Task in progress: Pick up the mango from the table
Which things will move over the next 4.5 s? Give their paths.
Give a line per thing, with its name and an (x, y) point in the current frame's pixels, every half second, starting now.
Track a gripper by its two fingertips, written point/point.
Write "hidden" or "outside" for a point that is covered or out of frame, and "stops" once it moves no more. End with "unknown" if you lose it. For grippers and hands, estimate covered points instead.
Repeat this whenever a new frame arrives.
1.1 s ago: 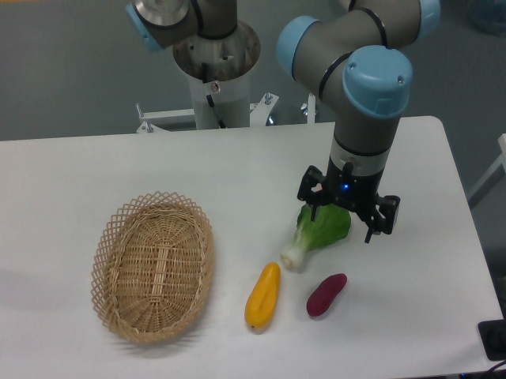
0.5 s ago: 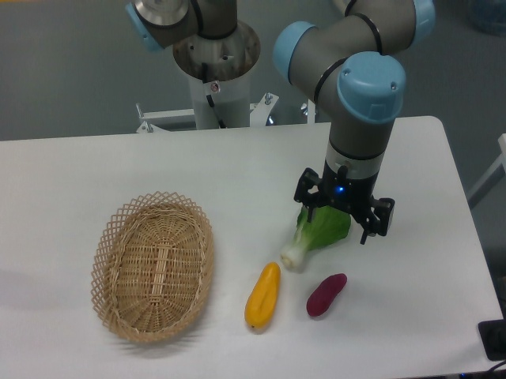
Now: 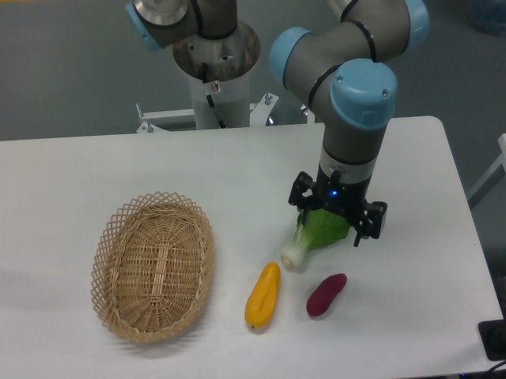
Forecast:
yellow mango: (263, 296) (263, 296) (263, 296) (263, 296) (263, 296) (263, 296) (264, 298) (270, 295) (295, 258) (329, 210)
gripper: (354, 241)/(307, 221) (328, 254)/(283, 235) (295, 273)/(254, 253) (291, 283)/(253, 264) (281, 290)/(243, 273) (286, 292)/(248, 276) (281, 293)/(256, 284) (282, 293)/(260, 285) (313, 254)/(291, 242) (352, 204)/(329, 189)

